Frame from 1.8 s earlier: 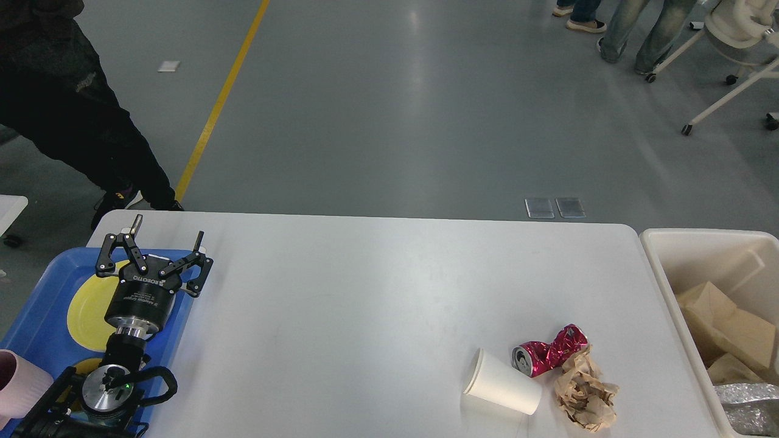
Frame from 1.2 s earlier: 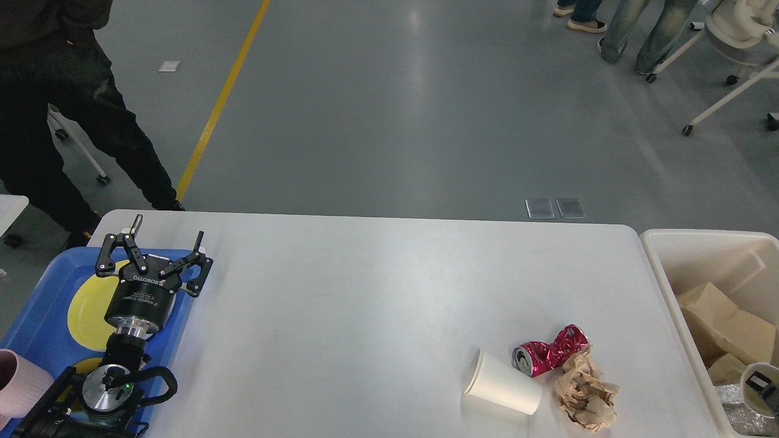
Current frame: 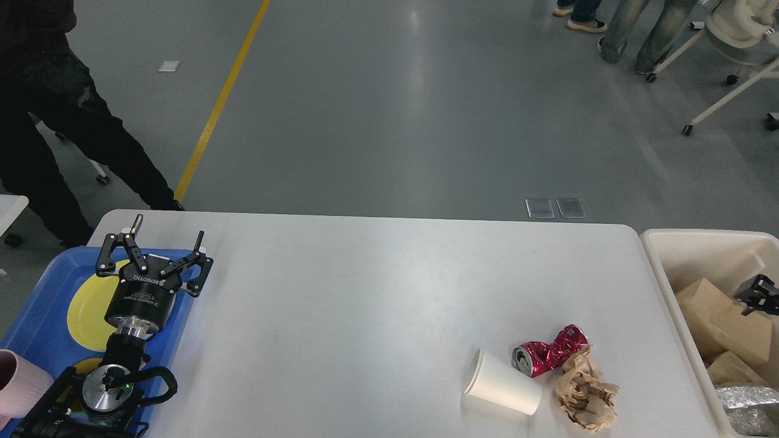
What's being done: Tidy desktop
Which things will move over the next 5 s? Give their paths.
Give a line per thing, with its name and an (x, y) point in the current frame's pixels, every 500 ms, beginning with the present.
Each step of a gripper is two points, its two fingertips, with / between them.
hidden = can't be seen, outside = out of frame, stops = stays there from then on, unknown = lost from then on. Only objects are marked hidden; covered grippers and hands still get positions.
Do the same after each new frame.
white paper cup: (503, 383) (503, 383) (503, 383) (503, 383) (503, 383) (502, 384) (499, 385) (505, 367) (551, 296) (600, 236) (648, 218)
robot's right gripper: (744, 312)/outside (655, 242)/(735, 250) (557, 268)/(632, 265) (476, 338)/(519, 311) (494, 424)/(512, 379) (493, 402)/(515, 363) (496, 397)/(509, 375) (496, 379)/(496, 379) (495, 342)/(495, 342) (597, 226)/(597, 226) (630, 219)/(630, 219)

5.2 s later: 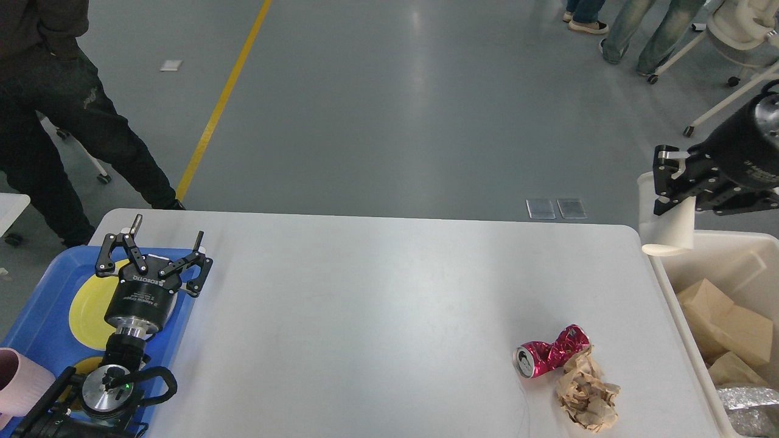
white paper cup: (666, 214) (765, 311) (761, 340) (753, 368) (730, 381) (712, 370) stops
robot's right gripper: (660, 212)/(660, 212) (768, 296)/(768, 296) (768, 367)/(768, 367) (730, 375)/outside (729, 364)/outside (724, 315)/outside (660, 276)/(727, 284) (585, 240)/(666, 242) (571, 262)/(656, 262) (564, 289)/(632, 298) (572, 373)/(632, 383)

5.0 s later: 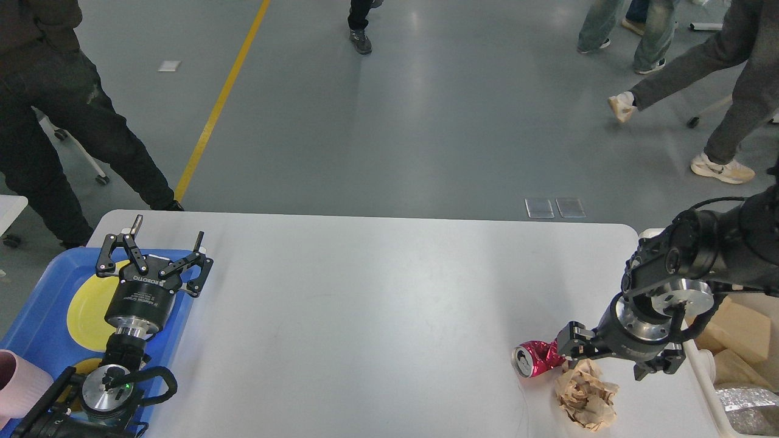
crumpled brown paper: (585, 392) (585, 392) (587, 393) (587, 394) (609, 367) (633, 238) (677, 243) (747, 289) (743, 334) (740, 377) (733, 377)
robot's right gripper: (573, 370)/(633, 379) (549, 397)/(603, 416) (569, 399)/(584, 405) (580, 402)/(580, 402) (602, 377)/(602, 377) (621, 250)/(621, 250) (662, 233)/(662, 233) (753, 299)/(753, 299) (755, 358)/(755, 358) (716, 363)/(769, 395) (722, 355)/(775, 387)

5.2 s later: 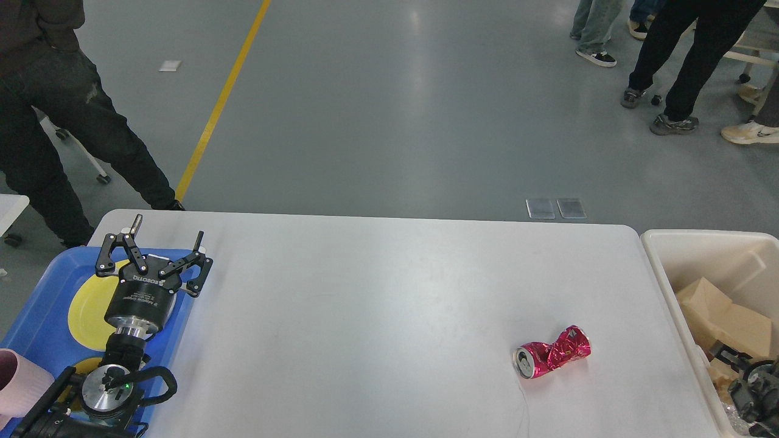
robot's right gripper: (736, 353)/outside (719, 301)/(770, 334) (629, 266)/(692, 277) (586, 248)/(664, 240) (564, 241)/(642, 238) (548, 292)/(616, 300) (543, 302)/(593, 333) (555, 321)/(600, 355) (527, 332)/(563, 371) (530, 336)/(557, 368) (535, 361)/(535, 361)

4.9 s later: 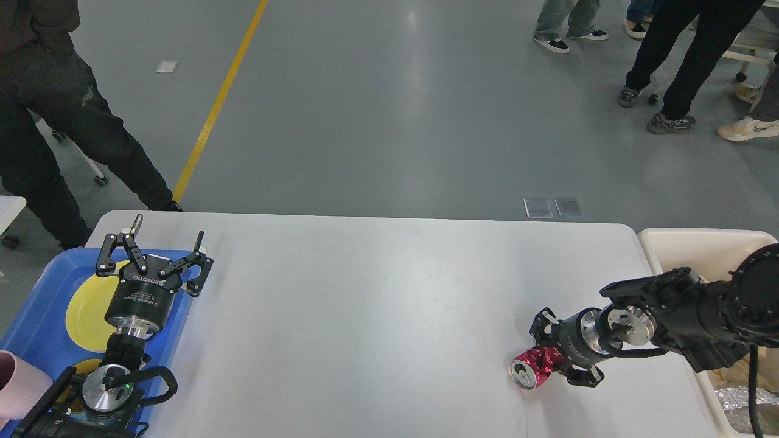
crushed red can: (545, 360) (567, 330) (590, 299) (605, 281) (649, 261) (746, 279) (759, 347) (754, 382) (741, 395) (739, 401) (739, 403)
robot's right gripper: (537, 360)/(537, 360) (543, 362)/(543, 362) (584, 316)/(584, 316) (590, 271)/(590, 271) (610, 260)/(610, 260) (742, 266)/(742, 266) (763, 358)/(763, 358) (774, 370)/(777, 372) (753, 349)/outside (755, 333)/outside (748, 248)/(761, 296)

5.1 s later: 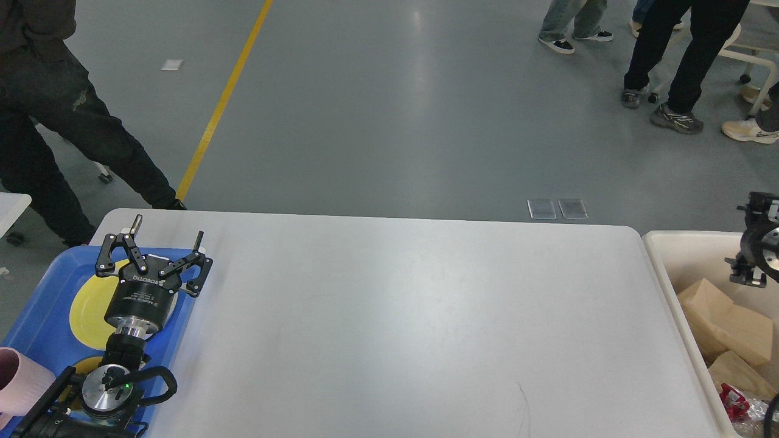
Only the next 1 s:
robot's right gripper: (742, 213)/(734, 261) (665, 140)/(623, 180) (651, 196)/(604, 224)

